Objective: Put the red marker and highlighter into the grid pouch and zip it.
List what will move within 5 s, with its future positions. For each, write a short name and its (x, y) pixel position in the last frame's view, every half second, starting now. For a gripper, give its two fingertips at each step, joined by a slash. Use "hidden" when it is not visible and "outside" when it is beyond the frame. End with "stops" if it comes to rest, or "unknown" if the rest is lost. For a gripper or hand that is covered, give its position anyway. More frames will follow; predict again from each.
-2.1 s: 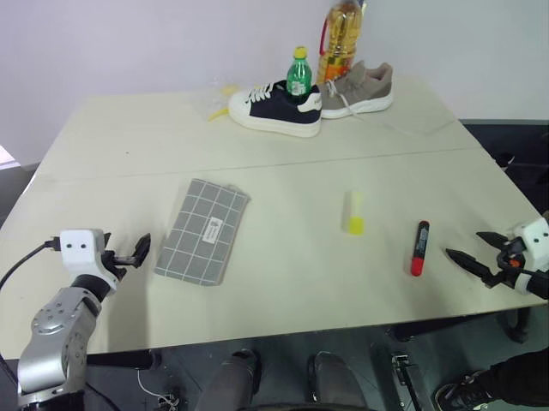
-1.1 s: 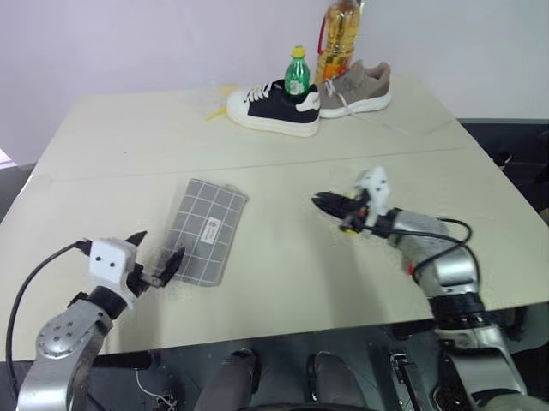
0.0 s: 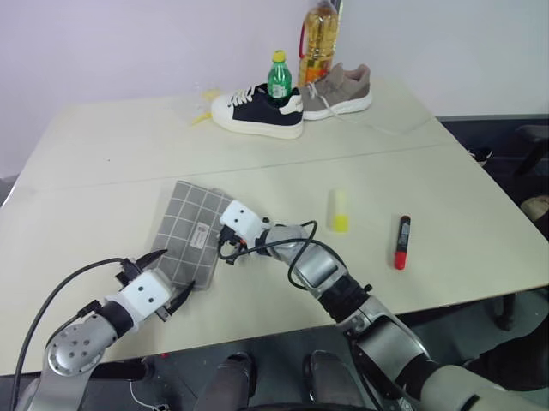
grey grid pouch: (190, 235) (186, 236) (188, 231) (189, 224) (217, 211) (251, 200) (256, 203) (253, 205) (251, 205) (251, 205) (258, 197)
left gripper: (168, 249)/(195, 280) (176, 256)/(199, 291) (181, 256)/(195, 279) (183, 256)/(186, 264) (198, 240)/(202, 244) (216, 226)/(223, 228) (222, 227)/(229, 230) (221, 228)/(227, 232) (218, 228)/(224, 231) (219, 227)/(225, 231) (232, 222)/(238, 225)
right gripper: (218, 235)/(226, 223) (215, 235)/(223, 223) (215, 236)/(223, 223) (219, 232)/(228, 220) (249, 208)/(262, 193) (281, 190)/(298, 172) (292, 188)/(309, 172) (294, 185)/(312, 172) (294, 189)/(311, 176) (291, 194)/(298, 189) (281, 203)/(285, 200)

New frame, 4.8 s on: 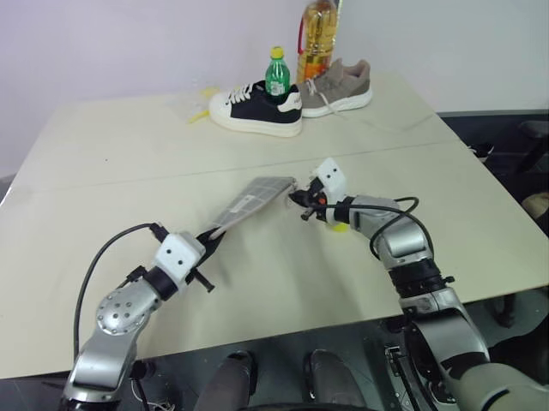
grey grid pouch: (251, 201) (269, 190) (285, 188) (280, 186) (284, 187) (281, 185) (278, 185) (279, 186) (277, 193) stops
yellow highlighter: (340, 210) (341, 210) (343, 210) (344, 211) (345, 211) (339, 195) (325, 197) (318, 200) (312, 202) (308, 203) (325, 189)
left gripper: (220, 227)/(226, 230) (251, 214)/(256, 218) (266, 204)/(270, 210) (248, 203)/(253, 209) (253, 205)/(256, 211) (251, 205)/(255, 211) (246, 204)/(251, 210) (248, 207)/(253, 213) (256, 217)/(260, 222) (258, 220)/(262, 225) (259, 221)/(263, 226)
right gripper: (287, 195)/(291, 193) (273, 214)/(277, 210) (266, 229)/(269, 222) (319, 209)/(335, 193) (330, 213)/(349, 206) (337, 204)/(350, 196) (326, 208)/(335, 195) (318, 211)/(328, 198) (317, 212)/(322, 197) (313, 212)/(316, 195) (326, 200)/(333, 185)

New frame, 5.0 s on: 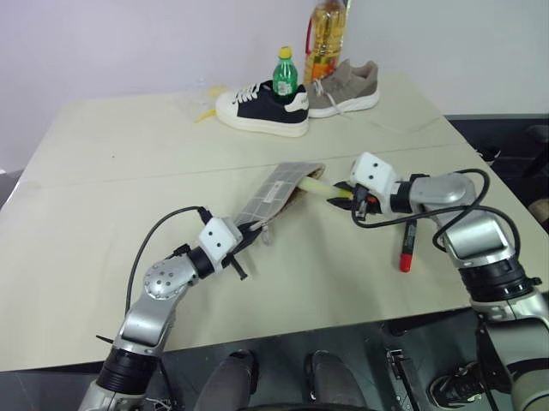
grey grid pouch: (278, 191) (287, 201) (304, 204) (318, 199) (330, 198) (317, 195) (321, 200) (326, 207) (316, 185) (308, 165) (303, 169)
yellow highlighter: (325, 189) (309, 209) hidden hidden hidden hidden hidden hidden hidden hidden hidden
black marker with red cap: (407, 245) (407, 245) (409, 245) (410, 245) (408, 245) (385, 208) (362, 204) (334, 208) hidden hidden hidden
left gripper: (259, 221)/(263, 226) (263, 224)/(269, 230) (268, 222)/(273, 229) (278, 214)/(283, 221) (288, 209)/(293, 216) (276, 204)/(280, 211) (278, 211)/(282, 218) (286, 214)/(289, 221) (274, 190)/(280, 196) (270, 177)/(276, 182) (263, 182)/(272, 189)
right gripper: (326, 200)/(333, 185) (311, 216)/(312, 202) (320, 221)/(325, 190) (353, 222)/(366, 195) (400, 247)/(413, 239) (382, 214)/(392, 205) (362, 210)/(366, 200) (316, 215)/(336, 202) (312, 199)/(326, 169) (283, 204)/(299, 185) (291, 201)/(302, 189)

